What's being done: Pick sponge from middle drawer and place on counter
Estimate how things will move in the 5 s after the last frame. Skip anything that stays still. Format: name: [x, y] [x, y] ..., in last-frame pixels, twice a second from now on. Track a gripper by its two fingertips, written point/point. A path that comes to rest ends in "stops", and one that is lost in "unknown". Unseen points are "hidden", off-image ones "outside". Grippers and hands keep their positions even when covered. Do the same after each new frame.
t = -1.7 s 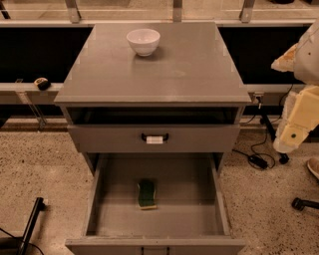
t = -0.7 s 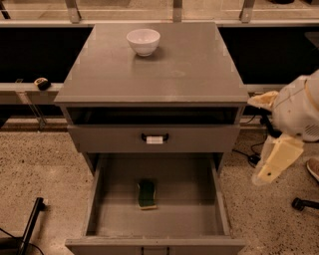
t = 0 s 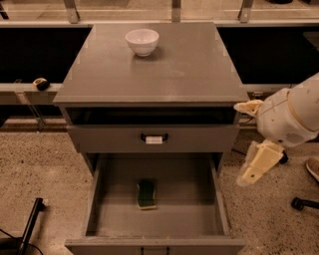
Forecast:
white robot gripper with cream fingers: [234, 107]/[241, 183] [196, 132]/[201, 203] [173, 146]/[178, 212] [159, 153]/[163, 216] [145, 161]/[149, 220] [147, 170]/[149, 226] [154, 175]/[151, 228] [161, 177]/[151, 225] [159, 177]/[150, 224] [157, 175]/[145, 218] [156, 175]/[143, 214]

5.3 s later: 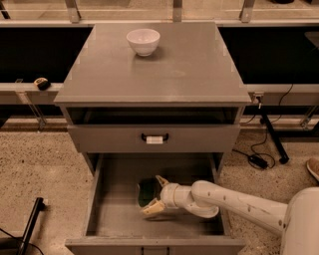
green and yellow sponge: [147, 195] [147, 195] [147, 195] [148, 193] [151, 191] [159, 185] [167, 179] [187, 154] [192, 141] [193, 124] [193, 102]
white robot gripper with cream fingers: [156, 176]/[142, 212] [153, 181]/[141, 207] [153, 182]/[141, 206] [155, 179]/[144, 205] [159, 175]/[149, 208] [165, 167]/[159, 203] [172, 159]/[168, 199] [191, 133]/[189, 173] [197, 120]/[196, 159] [197, 104]/[196, 141] [198, 83]/[193, 114]

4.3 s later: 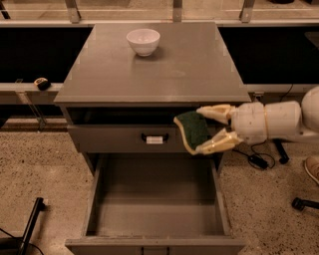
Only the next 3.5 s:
green and yellow sponge: [192, 132] [193, 109] [193, 86] [194, 70] [194, 67] [194, 63] [194, 76] [194, 76]
white robot gripper with cream fingers: [197, 111]/[196, 150] [197, 90]/[194, 123] [198, 69]/[192, 96] [199, 54]/[190, 77] [199, 51]/[190, 74] [200, 48]/[190, 71] [204, 45]/[190, 74] [218, 30]/[201, 73]

